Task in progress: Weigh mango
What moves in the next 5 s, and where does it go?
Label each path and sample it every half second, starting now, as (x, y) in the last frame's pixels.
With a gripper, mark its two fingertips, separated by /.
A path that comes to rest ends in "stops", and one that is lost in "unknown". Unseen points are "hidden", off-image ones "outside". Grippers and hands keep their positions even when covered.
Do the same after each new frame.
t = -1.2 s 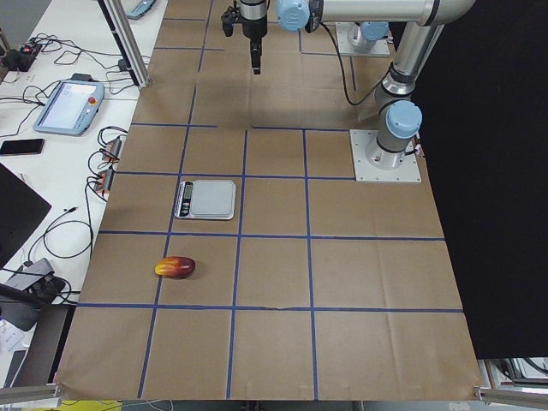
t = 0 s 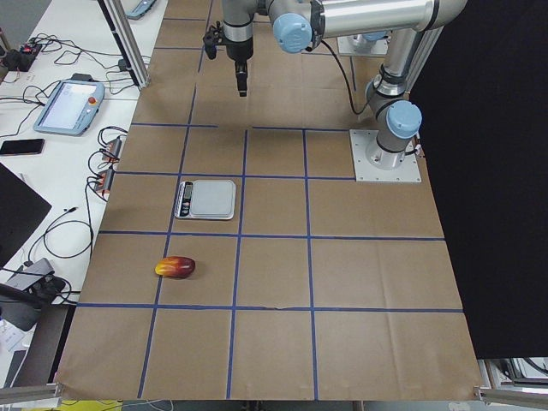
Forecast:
red and yellow mango: (175, 267) (175, 267) (175, 267) (175, 267) (175, 267) (175, 267) (177, 257) (185, 228) (199, 196) (210, 187) (205, 190)
black two-finger gripper: (243, 96)/(244, 83) (211, 165)/(214, 151) (189, 213)/(192, 197) (168, 258)/(171, 241) (157, 285)/(162, 265) (163, 283)/(167, 263) (169, 271)/(173, 251) (178, 242)/(181, 222) (193, 209)/(195, 190) (207, 199)/(207, 181) (202, 197)/(204, 179)

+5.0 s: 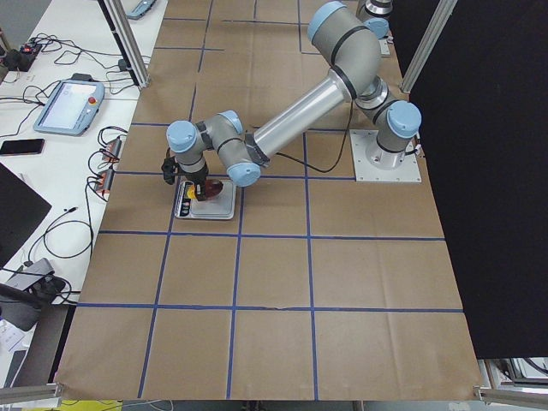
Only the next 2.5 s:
black two-finger gripper: (201, 199)/(203, 182) (211, 163)/(213, 146) (222, 126)/(223, 110) (232, 89)/(233, 75) (256, 75)/(257, 62) (261, 73)/(261, 61)

